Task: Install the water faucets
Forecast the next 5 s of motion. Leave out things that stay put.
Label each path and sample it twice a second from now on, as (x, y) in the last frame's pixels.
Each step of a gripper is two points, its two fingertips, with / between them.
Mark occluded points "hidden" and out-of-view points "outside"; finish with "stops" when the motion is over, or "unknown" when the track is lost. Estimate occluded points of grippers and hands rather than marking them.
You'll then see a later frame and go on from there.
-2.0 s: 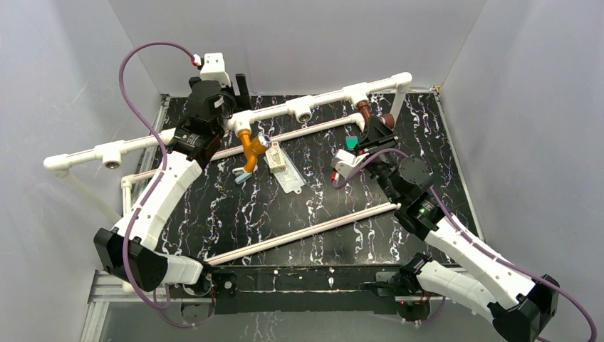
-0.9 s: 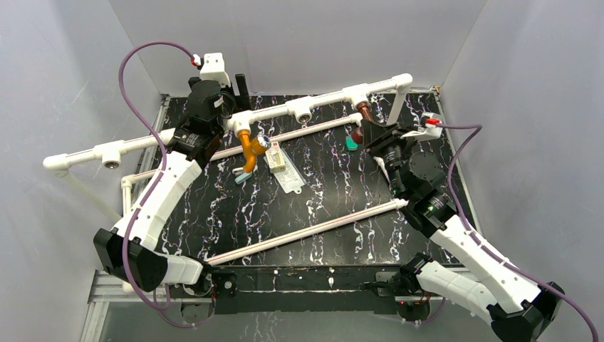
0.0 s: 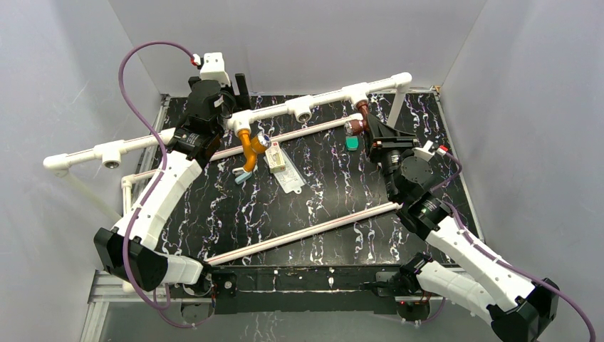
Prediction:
brown faucet: (362, 120) (363, 120) (363, 120) (363, 120) (363, 120) (363, 120) (362, 119) (365, 117) (370, 114) (376, 116) (376, 120)
robot's right gripper: (367, 116)/(365, 122) (367, 115)/(361, 127) (363, 130)/(362, 144) (359, 150)/(377, 150) (369, 156)/(392, 134) (363, 136)/(376, 115) (358, 123)/(366, 109) (360, 119)/(368, 110) (362, 115)/(376, 111) (366, 115)/(373, 119) (371, 117)/(371, 123)

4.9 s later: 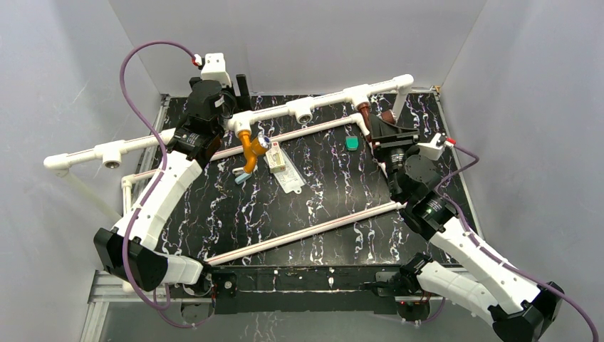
robot's right gripper: (370, 116)/(371, 123) (374, 121)/(371, 128) (370, 125)/(367, 140) (363, 135)/(374, 144) (368, 146)/(397, 133) (376, 151)/(396, 125) (368, 134)/(377, 114) (371, 125)/(374, 119) (368, 126)/(375, 119) stops

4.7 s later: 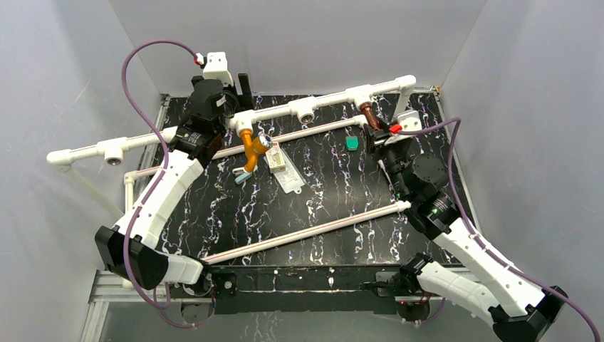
robot's left gripper: (227, 97)/(252, 97) (227, 97)/(252, 97) (227, 98)/(252, 98) (227, 98)/(252, 98) (227, 98)/(252, 98) (227, 98)/(253, 98) (227, 98)/(253, 98) (227, 98)/(252, 98) (226, 96)/(251, 95) (237, 86)/(263, 87) (213, 92)/(239, 100)
robot's right gripper: (364, 123)/(377, 119) (363, 124)/(377, 120) (350, 130)/(377, 116) (356, 126)/(378, 114) (365, 121)/(375, 117) (363, 116)/(375, 114) (356, 119)/(378, 115) (374, 123)/(410, 118) (374, 159)/(405, 159) (365, 180)/(394, 175) (390, 171)/(417, 175)

